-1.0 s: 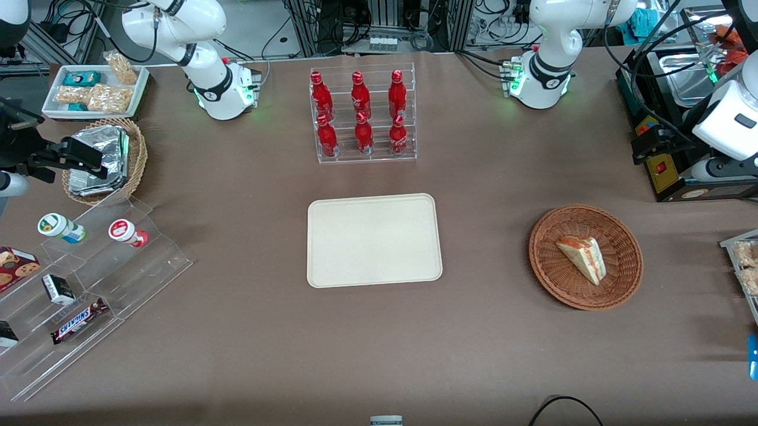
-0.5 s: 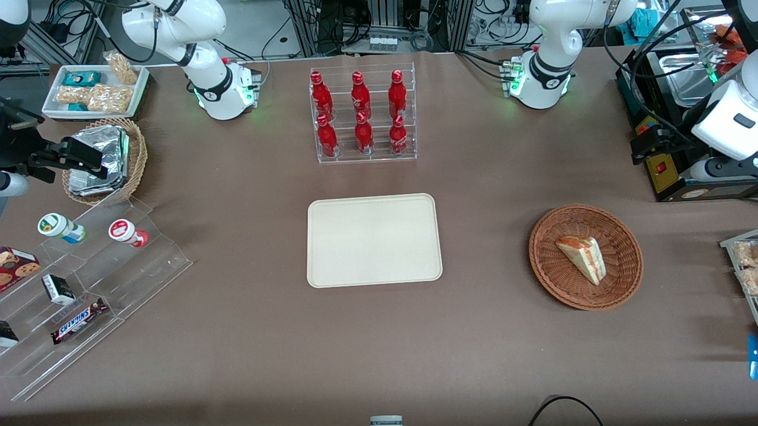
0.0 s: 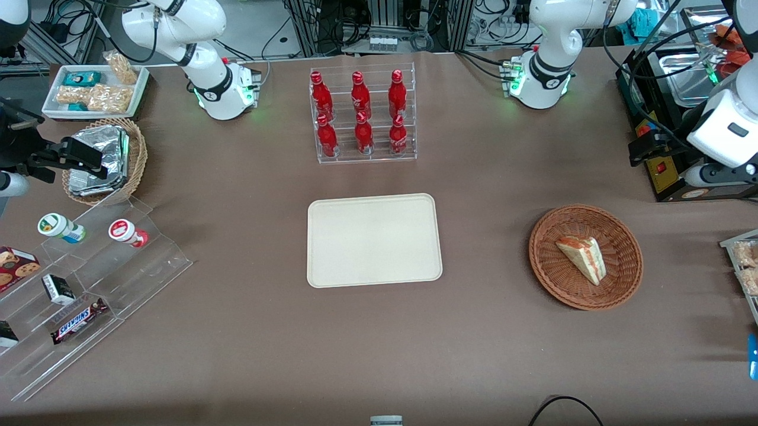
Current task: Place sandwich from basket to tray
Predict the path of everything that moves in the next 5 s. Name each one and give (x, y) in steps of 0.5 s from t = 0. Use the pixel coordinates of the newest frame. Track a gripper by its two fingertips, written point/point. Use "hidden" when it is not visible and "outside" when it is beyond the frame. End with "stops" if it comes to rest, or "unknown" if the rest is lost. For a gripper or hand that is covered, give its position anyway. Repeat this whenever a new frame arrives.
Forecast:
triangular sandwich: (583, 258) (583, 258) (583, 258) (583, 258) (583, 258) (582, 257) (557, 247) (480, 247) (402, 247) (382, 244) (373, 243)
gripper: (634, 162)/(684, 157) (624, 179)/(669, 174) (607, 217)/(644, 211) (599, 245)/(625, 225) (584, 260)/(602, 236) (570, 254)/(582, 241) (560, 236)/(565, 233) (472, 229)/(476, 228) (396, 226)/(401, 226) (369, 224)/(373, 223) (355, 227)/(378, 223)

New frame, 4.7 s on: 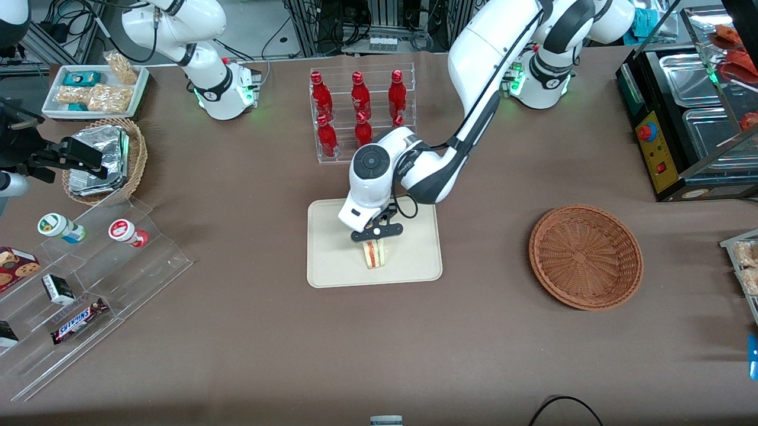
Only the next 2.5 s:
gripper: (365, 226)/(376, 224) (366, 220)/(399, 215) (444, 226)/(480, 218) (523, 199)/(564, 197) (590, 176)/(635, 177) (645, 170)/(694, 167)

